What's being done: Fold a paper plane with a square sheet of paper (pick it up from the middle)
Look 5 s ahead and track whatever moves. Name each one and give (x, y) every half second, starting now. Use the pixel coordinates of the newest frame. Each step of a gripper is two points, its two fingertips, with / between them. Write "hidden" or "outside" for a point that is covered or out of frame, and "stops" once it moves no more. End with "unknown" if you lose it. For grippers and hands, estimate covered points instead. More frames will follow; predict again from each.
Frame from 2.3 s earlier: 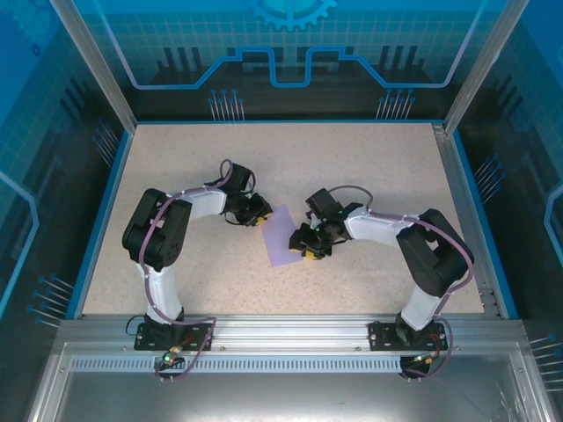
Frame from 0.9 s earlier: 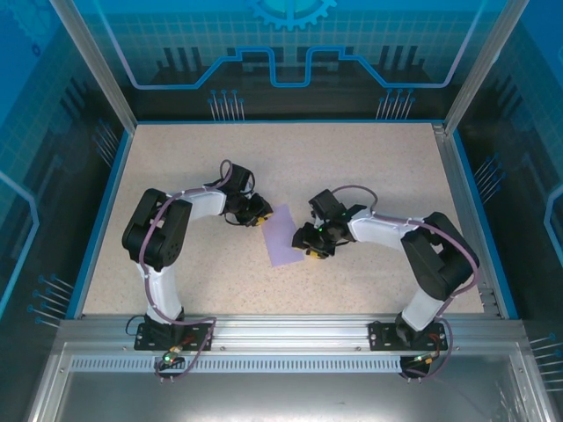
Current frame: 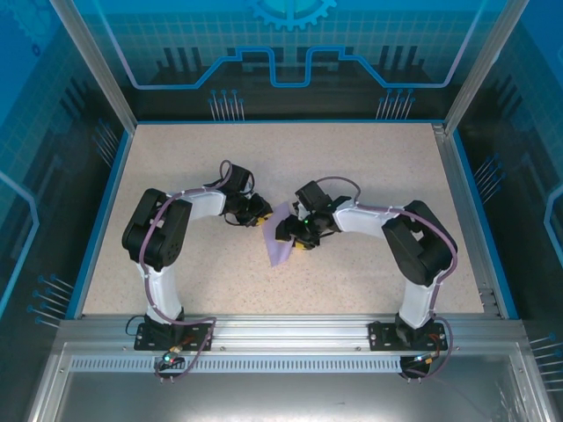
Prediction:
purple sheet of paper: (279, 234) (281, 235) (283, 237) (290, 235) (290, 233) stops
robot's left gripper: (266, 219)/(270, 216) (267, 219)/(271, 216) (267, 216)/(275, 210) (276, 233)/(287, 230) (286, 241)/(299, 249) (293, 251)/(305, 264) (293, 255)/(303, 269) (296, 254)/(305, 270) (295, 255)/(304, 272) (295, 254)/(302, 269) (293, 254)/(296, 258)
robot's right gripper: (278, 240)/(292, 245) (282, 233)/(290, 235) (293, 238)/(293, 238) (298, 236)/(301, 239) (296, 233)/(299, 236) stops

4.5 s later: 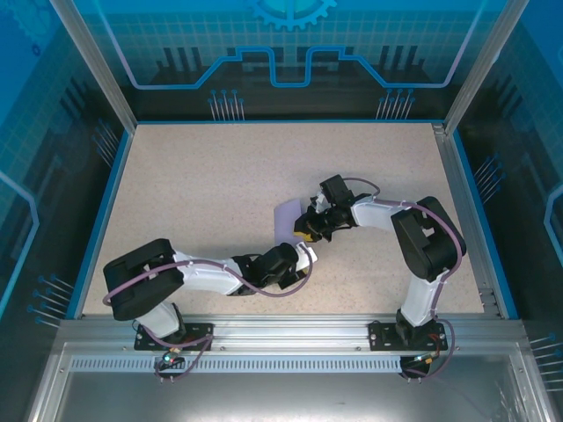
robot's left gripper: (295, 254)/(302, 268) (293, 254)/(296, 258) (291, 251)/(295, 256) (292, 254)/(292, 254) (290, 243)/(290, 243) (289, 247)/(289, 247) (285, 245)/(285, 245) (282, 241)/(282, 241) stops
robot's right gripper: (294, 234)/(297, 236) (294, 233)/(297, 236) (295, 233)/(298, 236) (295, 233)/(299, 236) (309, 225)/(314, 228) (298, 215)/(300, 216) (297, 220)/(298, 221) stops

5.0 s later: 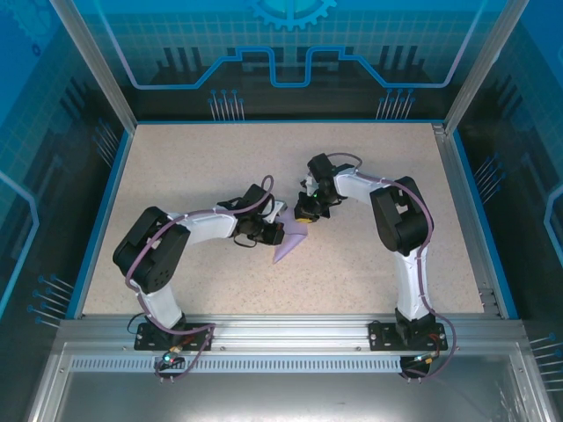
robot's right gripper: (297, 221)/(299, 221) (297, 221)/(299, 221) (297, 221)/(299, 222) (297, 221)/(299, 222) (297, 221)/(299, 222) (297, 221)/(299, 222) (297, 221)/(299, 222) (297, 221)/(299, 222) (296, 220)/(301, 221) (308, 221)/(309, 222) (287, 251)/(287, 251)

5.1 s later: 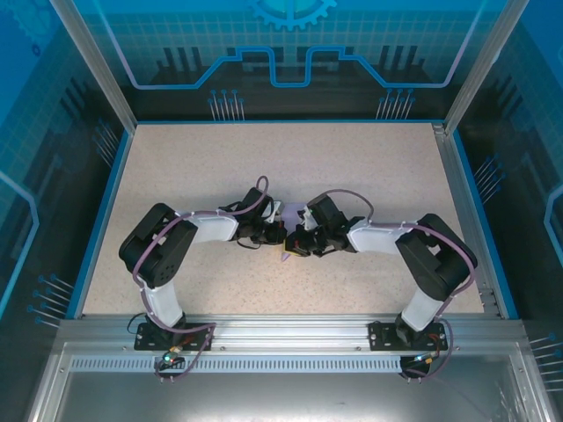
robot's right gripper: (284, 250)/(284, 250) (285, 256)/(285, 256) (286, 257)/(286, 257) (286, 257)/(286, 257) (284, 259)/(284, 259) (291, 242)/(291, 242) (293, 249)/(293, 249) (300, 239)/(300, 239) (301, 242)/(301, 242) (308, 234)/(308, 234) (310, 233)/(310, 233)

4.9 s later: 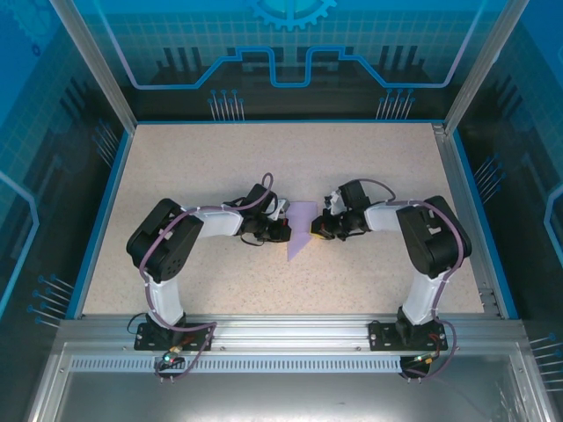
robot's left gripper: (289, 239)/(289, 239) (289, 239)/(289, 239) (289, 239)/(289, 239) (289, 239)/(289, 239) (287, 239)/(288, 239) (280, 228)/(281, 228) (291, 248)/(291, 248) (292, 248)/(292, 248) (292, 247)/(292, 247) (292, 248)/(292, 248) (296, 248)/(298, 248)
robot's right gripper: (310, 232)/(310, 232) (317, 224)/(317, 224) (315, 229)/(315, 229) (314, 222)/(314, 222) (306, 232)/(306, 232) (304, 232)/(304, 232) (305, 232)/(305, 232) (302, 237)/(302, 237) (322, 227)/(322, 227) (304, 238)/(304, 238) (304, 238)/(304, 238)

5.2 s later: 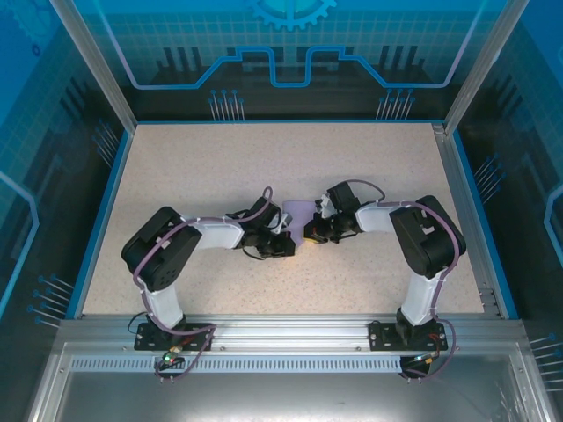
robot's left gripper: (293, 254)/(294, 254) (279, 257)/(279, 256) (292, 233)/(292, 233) (289, 237)/(289, 237) (289, 237)/(289, 237) (284, 232)/(288, 232) (296, 245)/(307, 247) (291, 243)/(306, 247) (286, 243)/(299, 246) (286, 245)/(295, 247) (290, 244)/(293, 245)
robot's right gripper: (304, 238)/(304, 238) (304, 236)/(306, 236) (315, 223)/(323, 228) (311, 228)/(319, 232) (306, 225)/(314, 230) (303, 213)/(309, 217) (301, 211)/(303, 212) stops

